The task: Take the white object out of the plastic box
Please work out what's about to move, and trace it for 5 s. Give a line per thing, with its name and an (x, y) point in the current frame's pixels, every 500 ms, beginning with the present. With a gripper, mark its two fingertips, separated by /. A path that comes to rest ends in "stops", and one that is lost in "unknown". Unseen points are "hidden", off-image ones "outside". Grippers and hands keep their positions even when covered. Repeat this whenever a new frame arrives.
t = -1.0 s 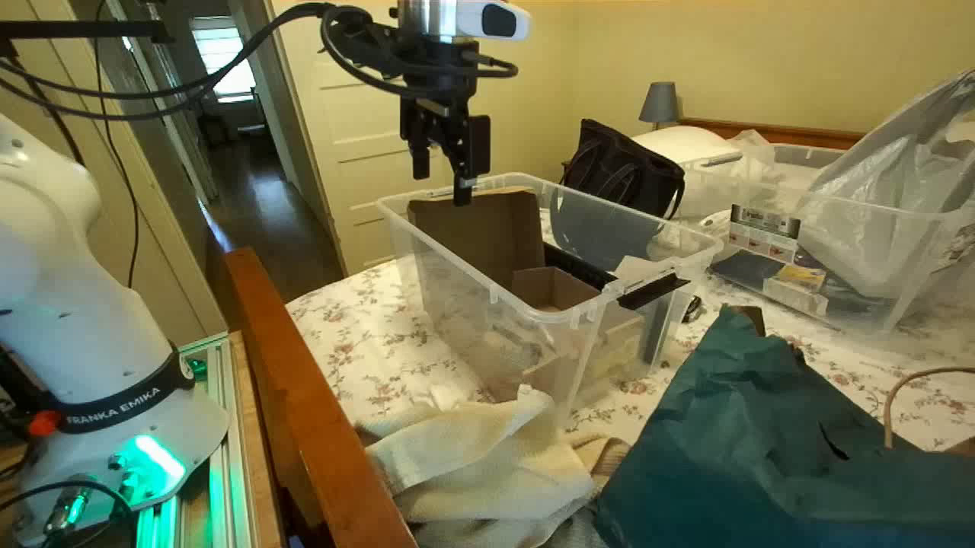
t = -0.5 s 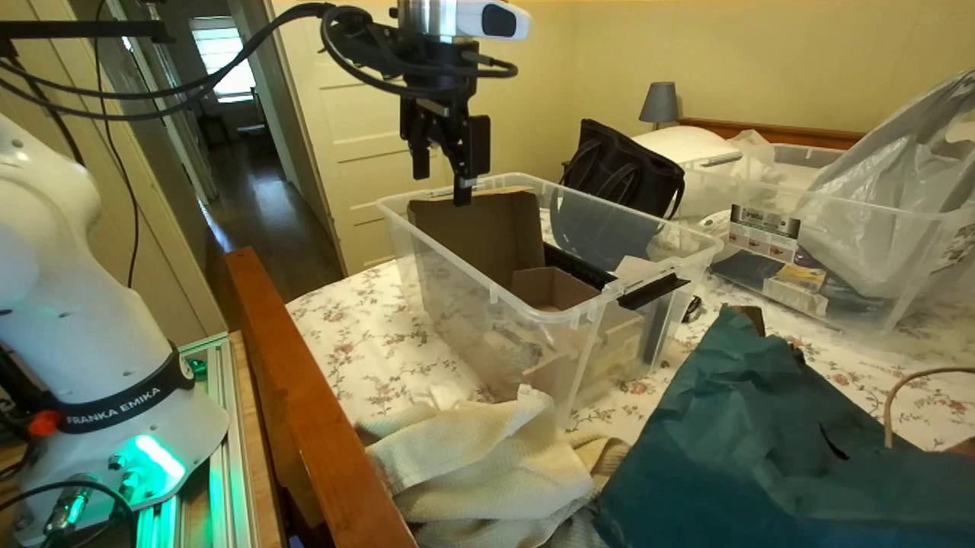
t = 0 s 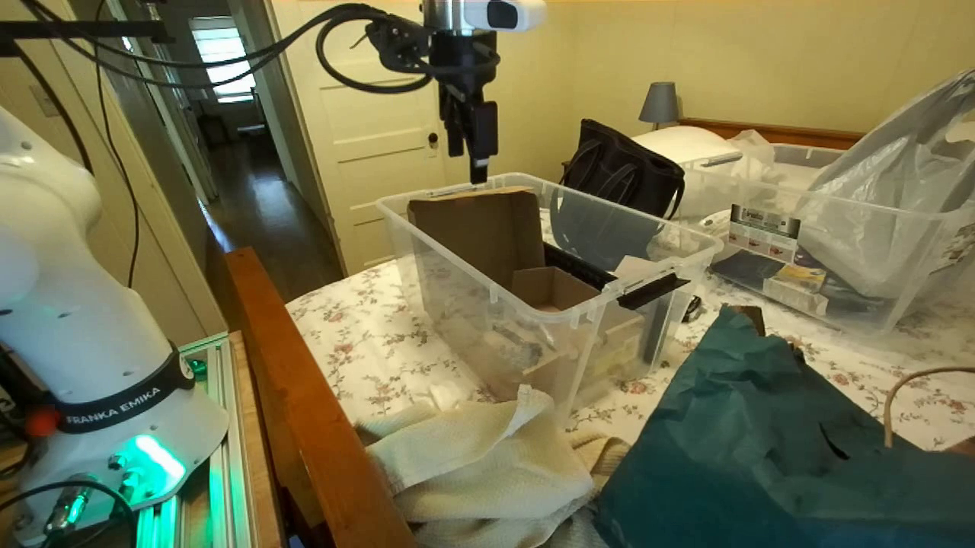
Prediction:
gripper: (478, 183)/(457, 159) (532, 199)/(525, 177) (539, 219)/(537, 197) (532, 232)/(535, 208) (522, 251)/(526, 231) (527, 269)/(531, 250) (526, 276)/(530, 257) (537, 301)/(540, 279) (541, 318)/(545, 293) (539, 327)/(546, 301) (538, 336)/(542, 318)

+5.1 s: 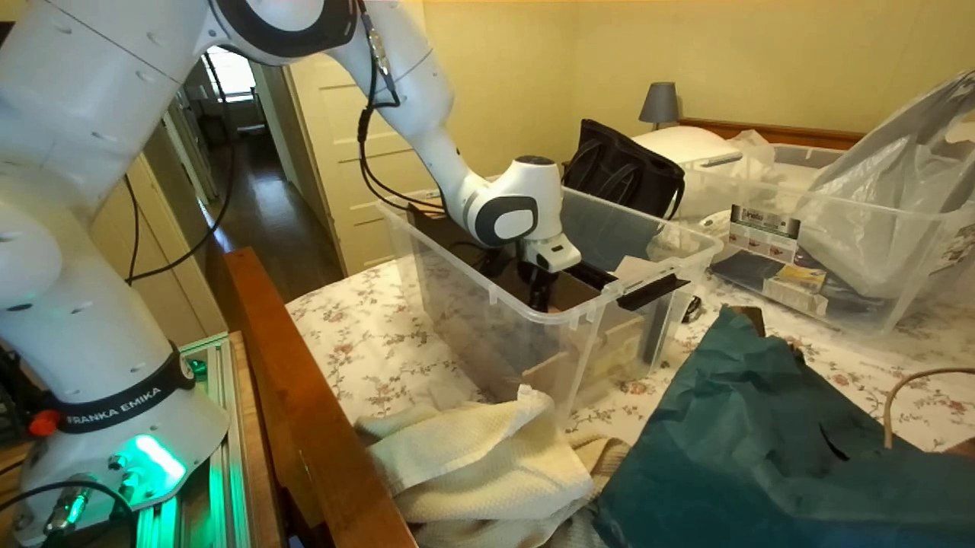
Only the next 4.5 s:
white object in clear wrapper: (544, 338) (544, 333) (546, 310) (552, 278) (580, 225) (599, 171) (623, 170) (640, 266) stops
gripper: (539, 334)/(543, 319) (544, 326)/(544, 323) (549, 306)/(549, 305) (560, 281)/(561, 281) (583, 224)/(583, 224) (602, 169)/(602, 169) (628, 152)/(628, 152) (638, 174)/(635, 163) (633, 169)/(623, 151) (597, 177)/(577, 164)

